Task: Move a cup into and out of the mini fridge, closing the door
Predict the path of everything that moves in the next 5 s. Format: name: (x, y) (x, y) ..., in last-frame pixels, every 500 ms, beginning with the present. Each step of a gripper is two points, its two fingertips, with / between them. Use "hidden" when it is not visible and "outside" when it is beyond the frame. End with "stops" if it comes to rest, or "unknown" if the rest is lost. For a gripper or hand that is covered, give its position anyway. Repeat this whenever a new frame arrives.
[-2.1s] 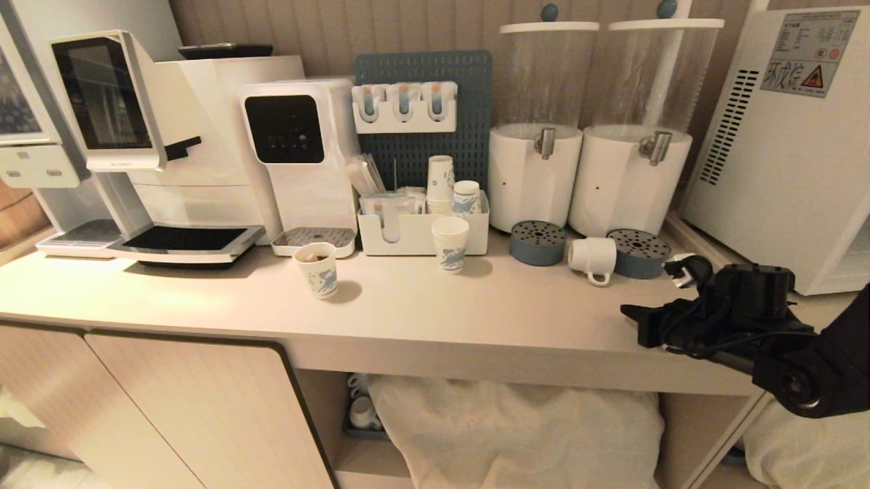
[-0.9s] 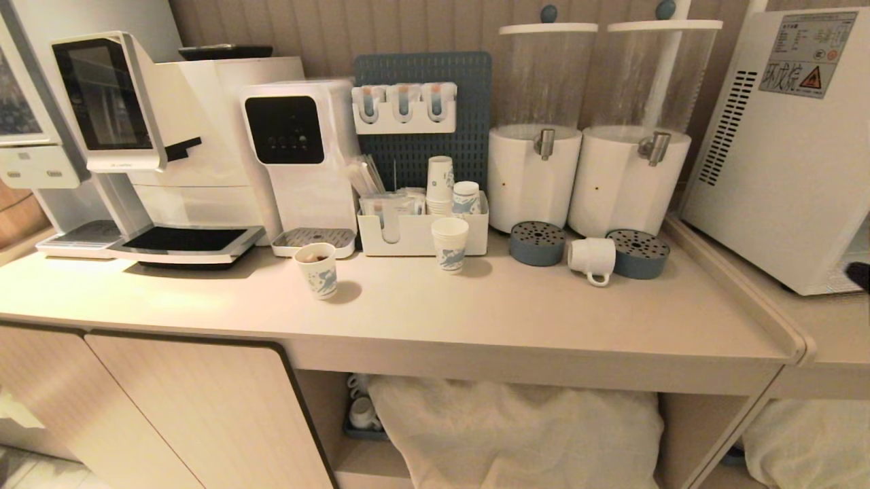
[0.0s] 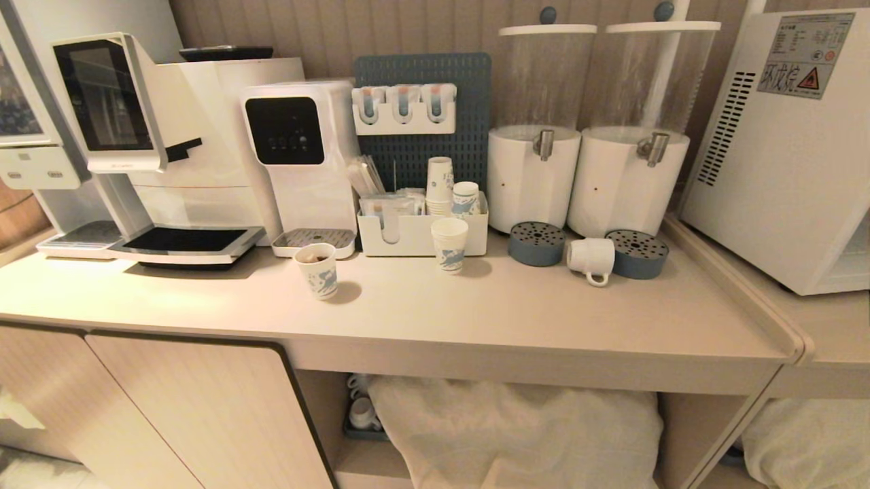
mini fridge glass door: hidden hidden hidden hidden hidden hidden hidden (862, 247) (853, 232) (841, 213) (822, 194)

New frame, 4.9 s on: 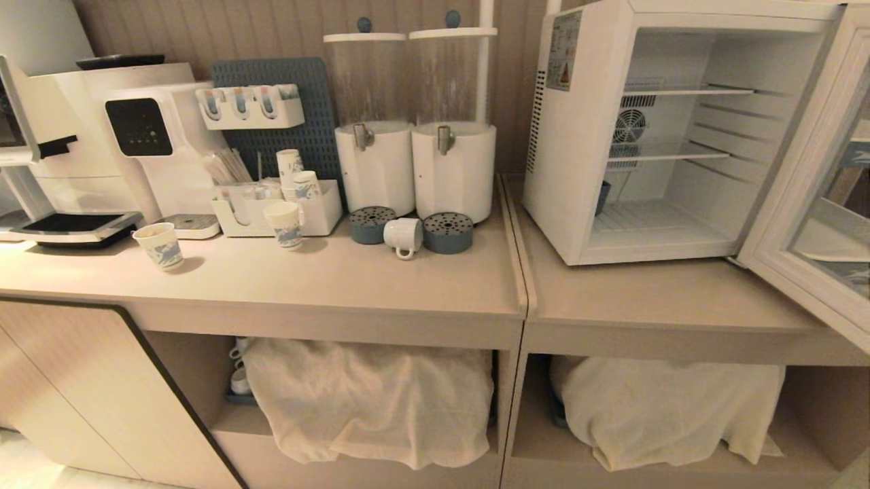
mini fridge glass door: (825, 194) (805, 192) (781, 193) (754, 200) (729, 202) stops

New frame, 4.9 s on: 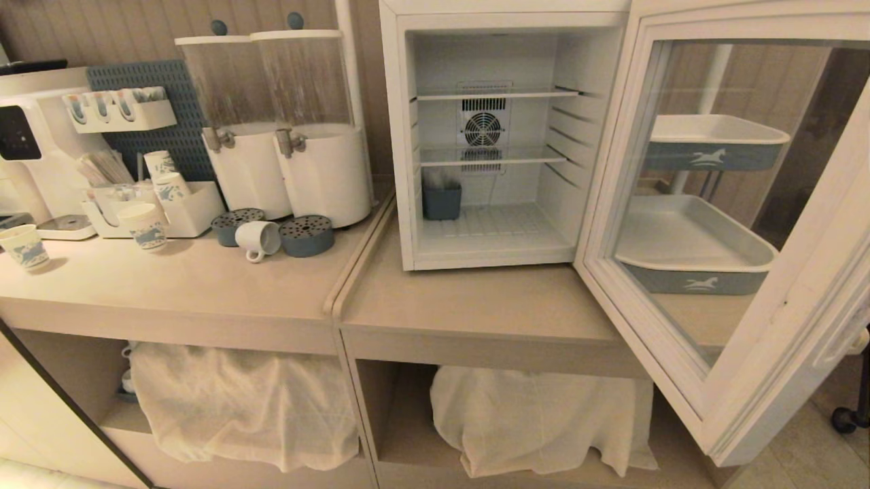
mini fridge glass door: (731, 202) (726, 202) (711, 201) (624, 188) (546, 167) (521, 150) (515, 145) stops
robot's right gripper: outside (849, 232)/(849, 232) (764, 243)/(763, 243) (617, 231)/(618, 231) (527, 176)/(528, 176) (478, 179)/(479, 179) (478, 189)/(480, 189) (540, 190)/(541, 190) (768, 163)/(770, 163) outside outside

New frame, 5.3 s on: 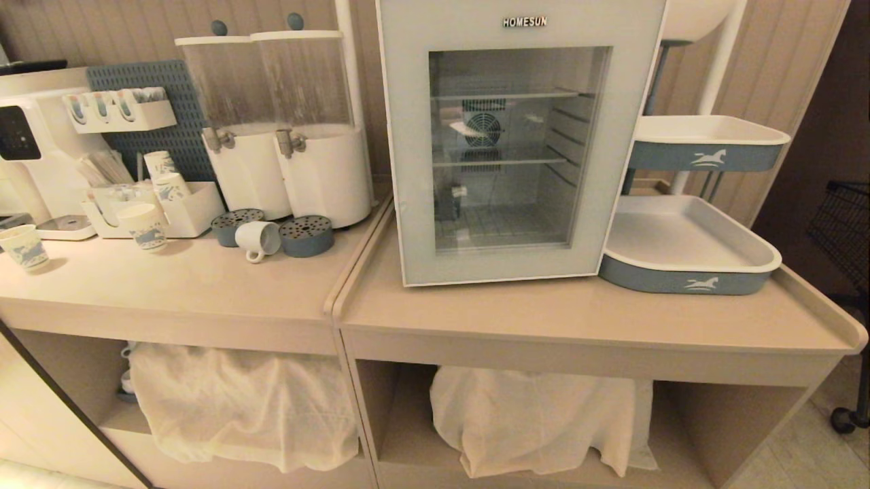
mini fridge glass door: (514, 147) (514, 147) (514, 147) (567, 145) (620, 144) (673, 143) (717, 143) (761, 144) (797, 147) (817, 158) (833, 184)

